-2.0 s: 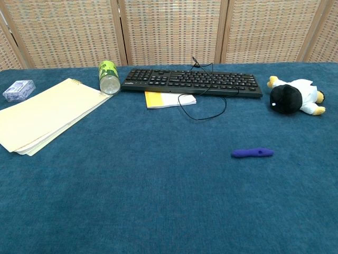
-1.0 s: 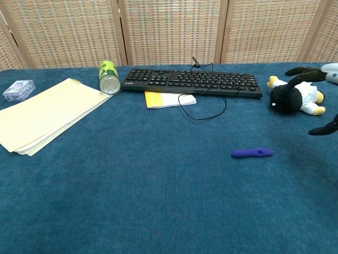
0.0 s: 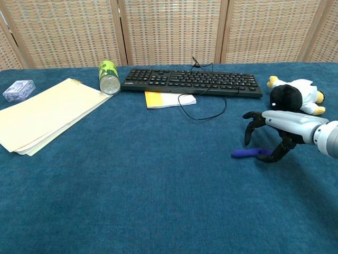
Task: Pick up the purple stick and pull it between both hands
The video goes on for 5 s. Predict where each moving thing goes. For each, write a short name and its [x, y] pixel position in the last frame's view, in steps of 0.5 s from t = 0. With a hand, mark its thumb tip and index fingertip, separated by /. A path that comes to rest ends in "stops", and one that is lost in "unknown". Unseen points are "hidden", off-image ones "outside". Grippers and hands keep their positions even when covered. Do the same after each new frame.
purple putty stick: [252, 153] [253, 153] [255, 153] [253, 151] [216, 125] [174, 102] [153, 99] [153, 101] [158, 101] [164, 99] [165, 99]
left robot hand: outside outside outside outside outside [30, 107]/[65, 38] [89, 106]/[115, 65] [128, 111]/[143, 85] [144, 109]/[154, 90] [153, 106]/[161, 92] [158, 104]/[164, 93]
right robot hand: [257, 157]/[247, 144] [258, 156]/[249, 148] [260, 156]/[255, 150] [259, 153]/[254, 147] [221, 128]/[217, 122] [183, 106]/[180, 101] [162, 104]/[161, 99] [162, 106]/[161, 100] [167, 106]/[165, 100] [173, 104]/[171, 98] [174, 103]/[172, 98]

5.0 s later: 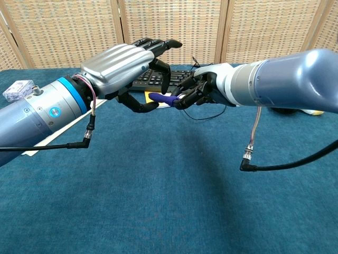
purple putty stick: [165, 99] [171, 97] [173, 96] [175, 93] [177, 89] [179, 81] [165, 56] [159, 43] [173, 47] [192, 42] hidden
left robot hand: [158, 104]/[164, 93] [164, 105]/[170, 93] [167, 100]/[171, 91] [167, 93]/[170, 87] [164, 85]/[166, 80] [150, 66]/[151, 60] [102, 16]/[102, 11] outside outside outside outside
right robot hand: [174, 103]/[172, 98] [178, 101]/[177, 96] [181, 101]/[178, 96] [183, 101]/[181, 95] [188, 99]/[187, 93] [204, 99]/[203, 93] [226, 99]/[225, 92] [247, 98]/[245, 91] [270, 95]/[268, 88] [322, 87]/[319, 80] outside

